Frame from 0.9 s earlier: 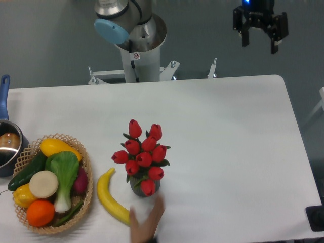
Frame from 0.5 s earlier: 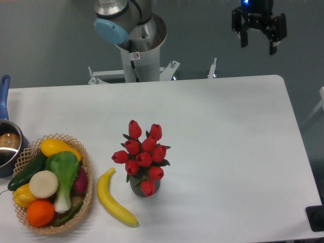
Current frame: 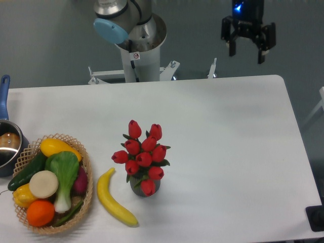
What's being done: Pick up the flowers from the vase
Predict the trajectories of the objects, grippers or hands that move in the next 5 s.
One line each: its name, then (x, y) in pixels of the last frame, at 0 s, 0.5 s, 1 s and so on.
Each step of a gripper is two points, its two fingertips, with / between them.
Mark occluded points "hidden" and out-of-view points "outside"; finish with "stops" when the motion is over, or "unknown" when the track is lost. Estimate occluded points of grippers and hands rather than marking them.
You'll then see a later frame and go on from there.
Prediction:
gripper: (258, 63)/(231, 56) (243, 78)/(211, 73) (219, 100)/(188, 89) (190, 121)/(163, 105) (173, 143)/(149, 125) (167, 160)/(144, 139) (157, 165)/(136, 144) (155, 171)/(134, 148) (155, 174)/(134, 151) (147, 172)/(134, 158) (146, 169)/(136, 158)

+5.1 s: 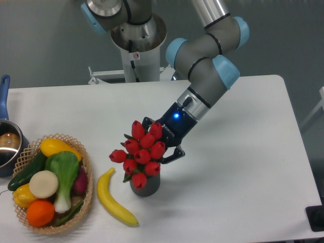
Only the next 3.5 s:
red tulip bouquet: (140, 156) (142, 142) (140, 123) (159, 105) (197, 90) (249, 90) (271, 92) (271, 95)
gripper: (147, 168)/(136, 157) (147, 158)/(135, 146) (142, 142)/(128, 130) (163, 132)/(147, 120) (194, 116)/(175, 105) (265, 107)/(244, 100) (269, 115)/(250, 110) (269, 115)/(250, 110)

